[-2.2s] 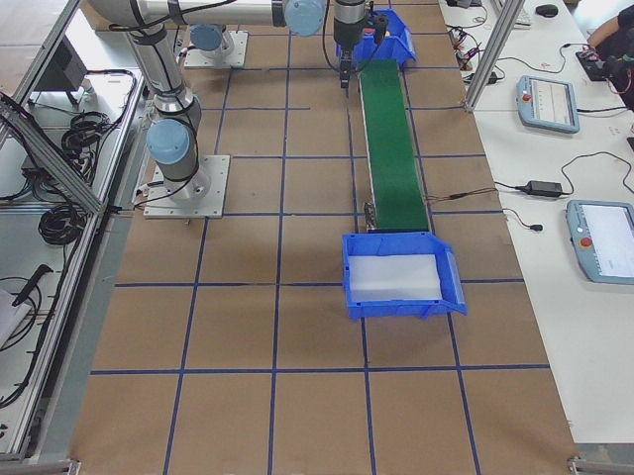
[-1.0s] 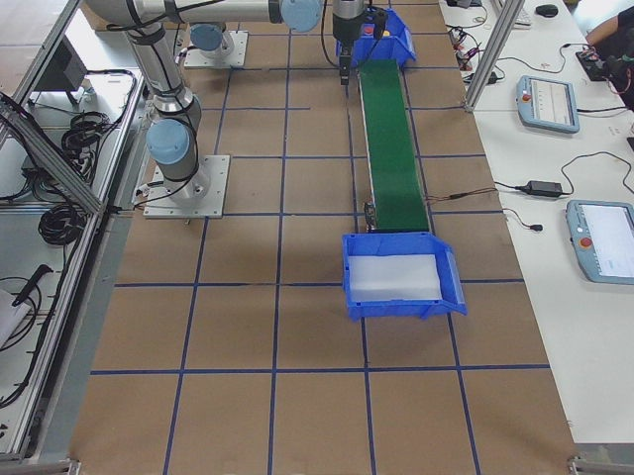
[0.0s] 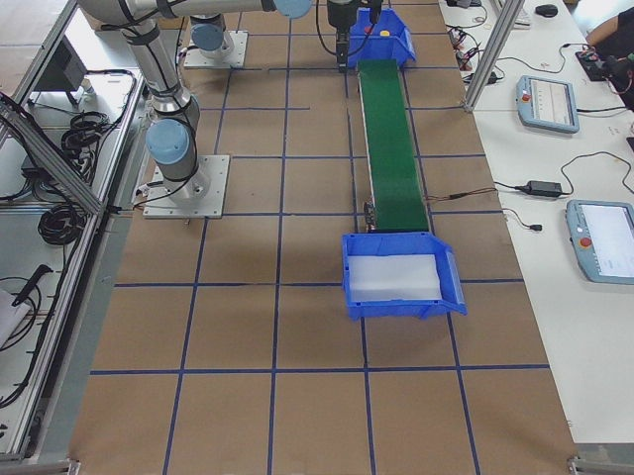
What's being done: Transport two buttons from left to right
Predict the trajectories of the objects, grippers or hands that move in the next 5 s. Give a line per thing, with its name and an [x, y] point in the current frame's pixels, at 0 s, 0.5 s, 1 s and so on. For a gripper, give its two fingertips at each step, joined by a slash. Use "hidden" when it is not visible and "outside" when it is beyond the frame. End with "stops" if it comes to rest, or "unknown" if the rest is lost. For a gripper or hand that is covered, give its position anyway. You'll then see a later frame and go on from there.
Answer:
red push button: [368, 36] [368, 36] [368, 36] [368, 36] [368, 36] hidden hidden hidden [381, 49] [381, 58] [381, 66]
robot's left gripper: outside [377, 3]/[377, 14] [368, 23]/[369, 34] [366, 30]/[367, 39] [371, 31]/[371, 37] [372, 25]/[372, 29] [366, 8]/[367, 12] [369, 12]/[372, 16] [383, 38]/[386, 42] [385, 51]/[387, 56] [384, 54]/[387, 59]

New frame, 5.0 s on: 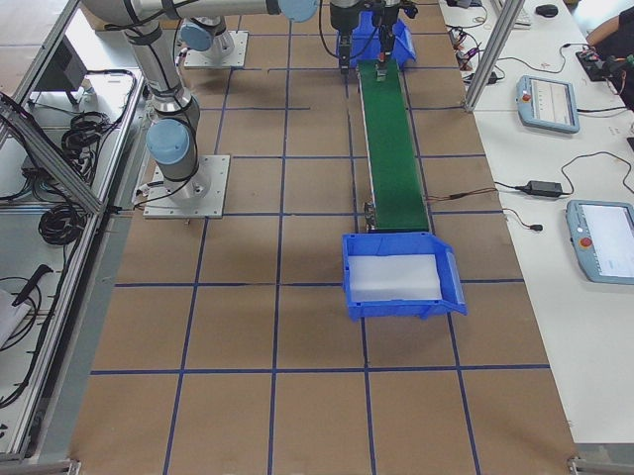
red push button: [381, 66] [382, 68] [382, 69] [382, 72] [383, 74] [384, 77] [384, 79] [385, 81] [385, 83] stops
robot's left gripper: [384, 54]/[387, 59] [383, 42]/[389, 50] [380, 12]/[385, 20] [379, 5]/[381, 14] [382, 20]/[383, 29] [384, 26]/[384, 34] [388, 30]/[388, 38] stops

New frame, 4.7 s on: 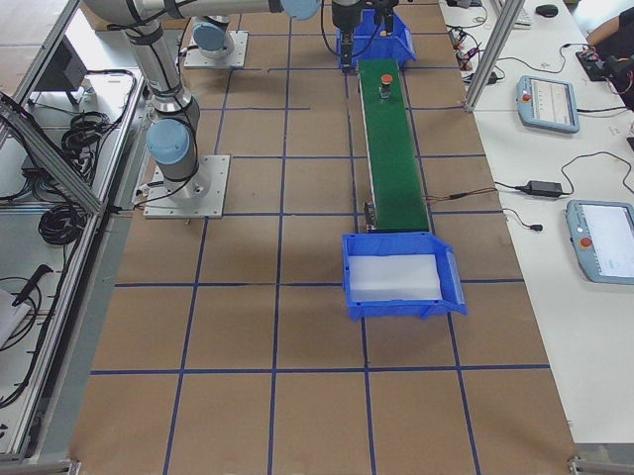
red push button: [385, 86] [386, 89] [386, 92] [386, 94] [387, 97] [387, 99] [387, 101] [388, 103] [389, 106] stops
yellow push button: [384, 39] hidden hidden hidden hidden hidden [378, 63] [377, 64] [378, 66] stops
robot's left gripper: [387, 32]/[389, 39] [385, 34]/[386, 41] [386, 30]/[387, 34] [379, 6]/[379, 10] [378, 16]/[380, 20] [381, 46]/[383, 49] [382, 54]/[382, 59] [380, 53]/[381, 60] [378, 36]/[380, 46] outside/[357, 10] outside

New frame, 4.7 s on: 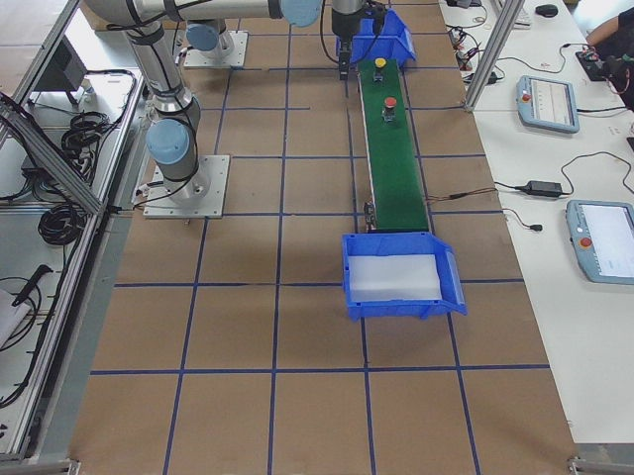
red push button: [389, 109] [389, 111] [389, 114] [390, 116] [391, 119] [391, 122] [392, 124] [392, 127] [392, 129] [393, 132] hidden
yellow push button: [378, 69] [379, 71] [379, 73] [380, 76] [380, 78] [380, 80] [381, 83] [381, 85] [381, 86] hidden hidden
robot's left gripper: outside/[347, 2] outside outside stops
robot's right gripper: [346, 59]/[344, 79] [345, 60]/[343, 80] [343, 63]/[343, 82] [343, 62]/[344, 80] [350, 57]/[349, 76] [354, 58]/[354, 77] [353, 62]/[353, 81] [348, 60]/[348, 79] [350, 63]/[356, 82] [368, 84]/[379, 103] [379, 126]/[400, 144]

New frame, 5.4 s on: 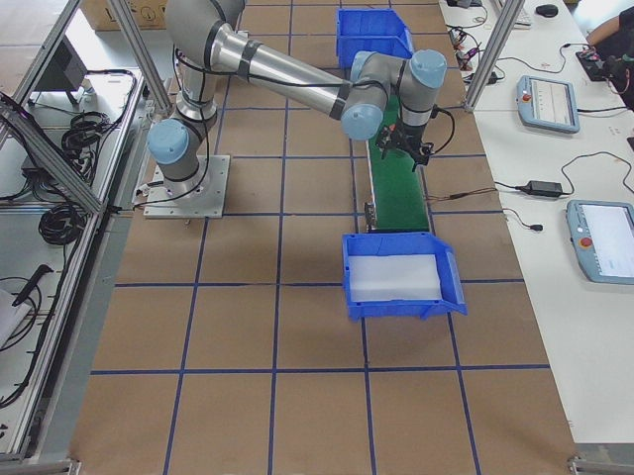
robot's right gripper: [385, 154]/[412, 167] [383, 169]/[412, 175] [383, 169]/[412, 172] [384, 168]/[412, 170] [388, 169]/[417, 169] [388, 170]/[417, 170] [388, 171]/[417, 171] stops

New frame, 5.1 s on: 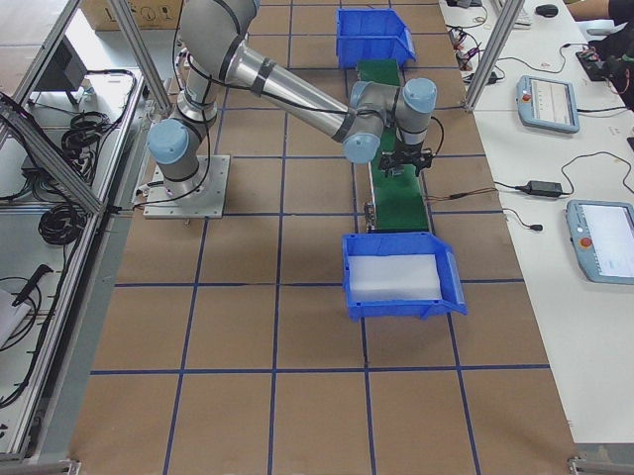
red push button: [397, 165] [398, 168] [398, 170] [399, 173] [400, 175] [403, 179] [408, 183] [412, 190] [405, 223] [399, 256] [393, 288]
robot's right gripper: [388, 175]/[416, 174] [387, 175]/[415, 174] [387, 175]/[415, 174] [387, 174]/[415, 174] [387, 174]/[414, 174] [390, 176]/[411, 176] [397, 176]/[408, 176] [407, 184]/[419, 183] [398, 238]/[412, 238] [390, 271]/[402, 272] [387, 287]/[400, 288]

